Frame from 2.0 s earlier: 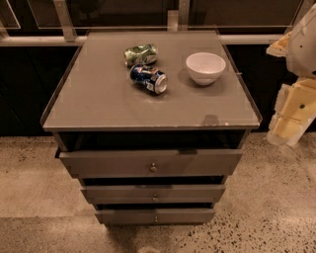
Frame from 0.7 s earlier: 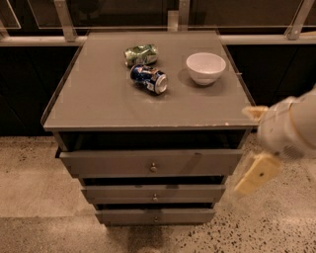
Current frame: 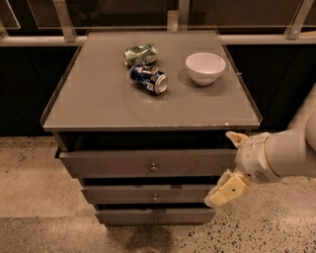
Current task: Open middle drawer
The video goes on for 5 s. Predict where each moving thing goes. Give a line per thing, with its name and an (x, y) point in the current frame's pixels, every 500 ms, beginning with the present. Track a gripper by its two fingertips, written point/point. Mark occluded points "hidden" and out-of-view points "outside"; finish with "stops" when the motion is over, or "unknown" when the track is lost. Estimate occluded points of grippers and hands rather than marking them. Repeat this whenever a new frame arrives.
robot gripper: (227, 133)/(207, 203) (226, 144)/(203, 211) (221, 173)/(192, 232) (212, 188)/(188, 233) (201, 200)/(188, 223) (196, 208)/(193, 214) (196, 210)/(195, 213) (195, 214)/(194, 217) (197, 212)/(196, 215) (198, 206)/(197, 209) (196, 198)/(194, 201)

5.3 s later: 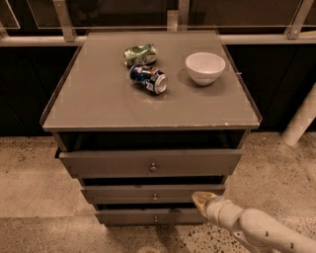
robot gripper: (194, 193)/(192, 196) (197, 182)/(195, 185) (199, 176)/(197, 179) (197, 179)/(196, 182) (197, 180)/(195, 183) (195, 181)/(193, 184) (188, 185)/(187, 188) (197, 193)/(196, 196) (199, 189)/(198, 192) (199, 183)/(198, 186) (195, 183)/(194, 186)

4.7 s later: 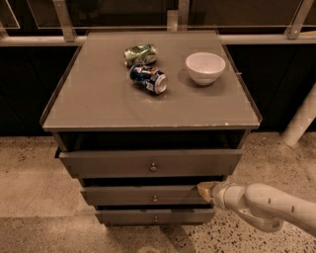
robot gripper: (198, 184)/(197, 187) (195, 181)/(194, 184) (196, 176)/(195, 179) (195, 176)/(194, 179) (195, 177)/(194, 180) (195, 179)/(194, 182) (195, 181)/(194, 184) stops

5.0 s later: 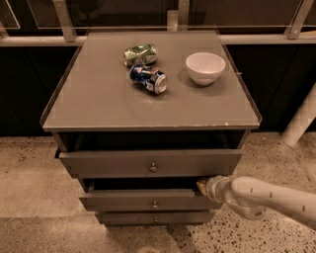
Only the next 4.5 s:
gray middle drawer: (153, 196) (153, 198) (153, 203) (152, 203) (152, 204) (153, 205) (153, 207) stops
robot gripper: (197, 181)/(197, 184) (199, 184)/(198, 187) (203, 188)/(202, 191) (208, 191)/(207, 194) (209, 196)/(208, 199) (208, 200)/(207, 203) stops

